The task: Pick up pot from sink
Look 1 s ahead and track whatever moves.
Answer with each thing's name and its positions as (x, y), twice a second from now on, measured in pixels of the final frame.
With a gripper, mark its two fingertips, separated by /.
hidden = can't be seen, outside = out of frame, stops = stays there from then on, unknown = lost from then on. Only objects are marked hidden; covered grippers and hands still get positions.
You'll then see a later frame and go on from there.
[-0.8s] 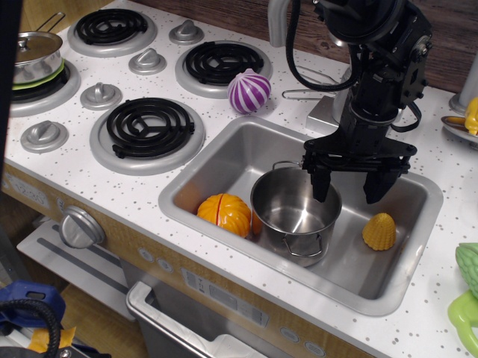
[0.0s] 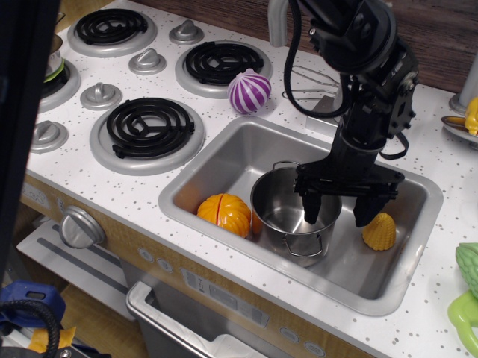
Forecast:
black robot gripper: (311, 223)/(360, 225) (323, 229)/(351, 233) (329, 233)/(339, 234)

